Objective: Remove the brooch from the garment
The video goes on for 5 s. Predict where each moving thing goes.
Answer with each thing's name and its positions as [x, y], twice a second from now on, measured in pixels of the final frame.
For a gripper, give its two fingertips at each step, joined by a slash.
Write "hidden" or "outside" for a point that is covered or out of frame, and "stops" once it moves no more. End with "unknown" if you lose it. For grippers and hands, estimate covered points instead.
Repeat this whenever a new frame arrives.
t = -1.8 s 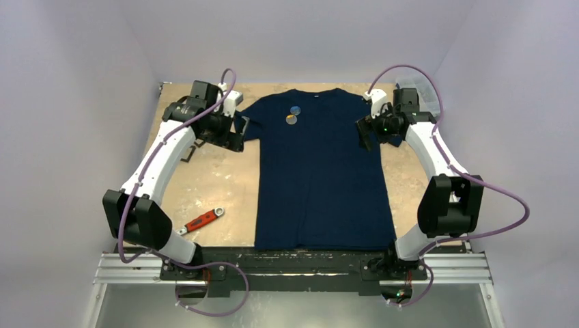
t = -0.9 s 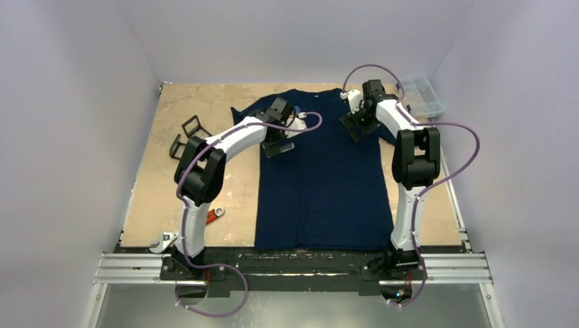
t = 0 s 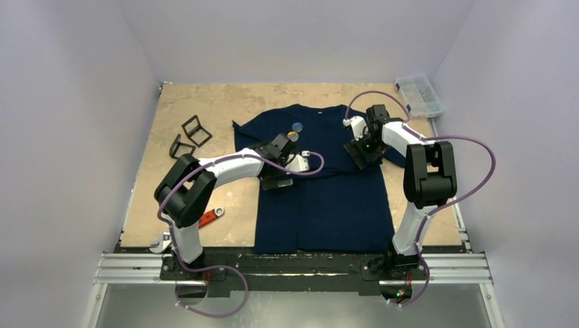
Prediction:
navy blue T-shirt: [321, 178] [323, 195] [325, 198] stops
round blue brooch: [298, 127] [294, 158] [297, 164] [299, 166] hidden hidden hidden hidden hidden hidden hidden
round gold brooch: [293, 136] [290, 168] [293, 175] stops
robot's left gripper: [264, 157]/[268, 182] [269, 198]/[269, 225] [258, 198]/[267, 221] [263, 159]/[283, 170] [285, 164]/[296, 169] [292, 169]/[304, 175] [289, 174]/[301, 179] [292, 174]/[301, 177] [291, 169]/[305, 173] [289, 172]/[301, 177] [289, 174]/[300, 179]
robot's right gripper: [358, 169]/[375, 156] [363, 198]/[378, 183] [361, 200]/[373, 184] [338, 160]/[352, 152] [333, 164]/[340, 163] [332, 173]/[339, 173] [332, 172]/[339, 172] [330, 170]/[338, 171] stops

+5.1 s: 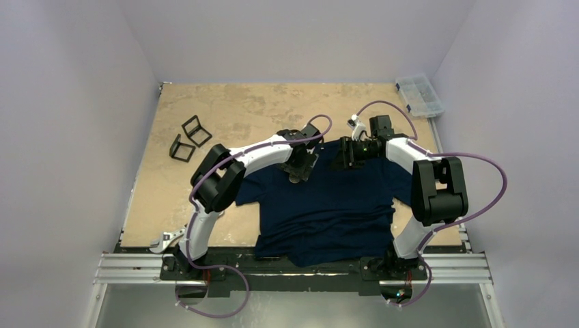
navy blue T-shirt: [326, 199] [326, 199] [326, 199] [327, 199] [332, 204] [334, 206] stops
round gold brooch: [295, 178] [295, 178] [296, 177] [299, 176] [314, 178] hidden hidden hidden hidden hidden hidden
robot's left gripper: [286, 173]/[302, 180] [288, 172]/[301, 179] [290, 174]/[303, 181] [297, 175]/[306, 178] [315, 177]/[321, 177] [317, 179]/[322, 179] [317, 181]/[320, 181] [317, 182]/[319, 182] [315, 180]/[318, 181] [292, 158]/[298, 174] [308, 168]/[310, 179]
robot's right gripper: [329, 168]/[337, 168] [329, 168]/[337, 168] [329, 168]/[337, 168] [328, 166]/[337, 166] [327, 170]/[335, 166] [328, 172]/[333, 159] [322, 184]/[323, 170] [319, 186]/[318, 176] [318, 182]/[318, 181] stops

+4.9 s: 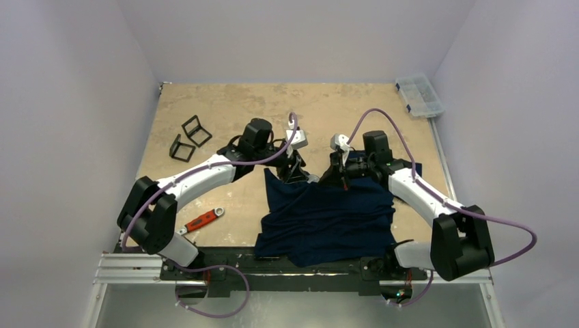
robot's left gripper: [306, 165]/[309, 178] [312, 178]/[312, 179] [313, 179]/[314, 182] [313, 174]/[315, 183] [316, 174]/[317, 179] [314, 172]/[316, 177] [312, 169]/[316, 177] [314, 173]/[316, 177] [312, 170]/[316, 177] [305, 164]/[308, 173] [309, 168]/[311, 177]

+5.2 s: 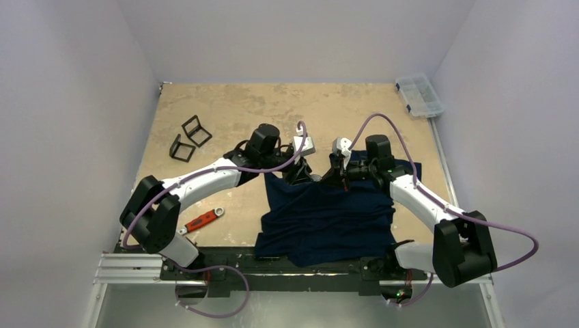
round blue brooch: [316, 178] [315, 178] [309, 177] hidden hidden [280, 171] [292, 166] [304, 152] [308, 142] [310, 143] [312, 145]
robot's left gripper: [311, 171]/[313, 180] [314, 177]/[314, 178] [305, 175]/[305, 177] [297, 176]/[298, 178] [292, 175]/[293, 176] [278, 171]/[279, 172] [290, 166]/[291, 167] [302, 150]/[302, 150] [305, 141]/[305, 141] [309, 143]/[309, 143] [310, 145]/[310, 145]
robot's right gripper: [318, 182]/[318, 182] [318, 183]/[319, 181] [318, 187]/[319, 180] [319, 188]/[320, 180] [319, 188]/[320, 180] [319, 189]/[321, 181] [315, 172]/[318, 157] [314, 164]/[316, 149] [313, 153]/[313, 145] [312, 149]/[312, 144] [312, 147]/[312, 145]

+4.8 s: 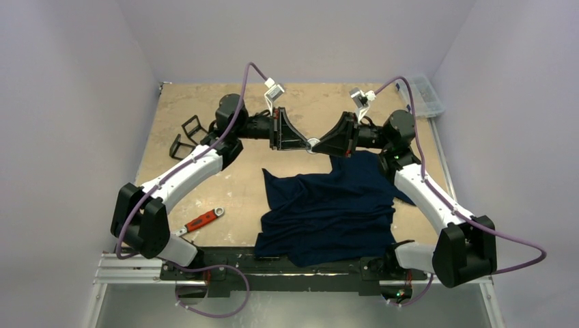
round blue brooch: [312, 145] [312, 145] [313, 143] [314, 142] [314, 141] [314, 141] [314, 139] [312, 133] [315, 136] stops
robot's left gripper: [310, 145]/[310, 145] [310, 144]/[310, 145] [310, 143]/[310, 143] [311, 142]/[311, 142] [311, 141]/[311, 142] [311, 140]/[311, 141] [311, 140]/[312, 141] [308, 132]/[309, 132] [313, 136]/[313, 136] stops
robot's right gripper: [312, 147]/[312, 145] [313, 149]/[312, 146] [316, 146]/[315, 142] [315, 146]/[315, 142] [314, 145]/[313, 143] [314, 144]/[313, 141] [316, 138]/[315, 136] stops

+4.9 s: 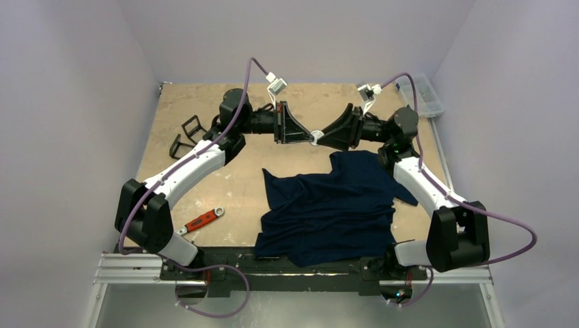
round blue brooch: [317, 138] [317, 137] [316, 137] [314, 137] [313, 137] [313, 136] [311, 135] [297, 134] hidden hidden hidden
robot's left gripper: [314, 137]/[314, 138] [314, 137]/[314, 137] [314, 136]/[314, 137] [313, 136]/[313, 137] [312, 137]/[312, 138] [311, 135]/[311, 136] [309, 135]/[310, 136] [297, 135]/[297, 136] [259, 137]/[260, 138] [225, 132]/[226, 133] [202, 131]/[202, 132]

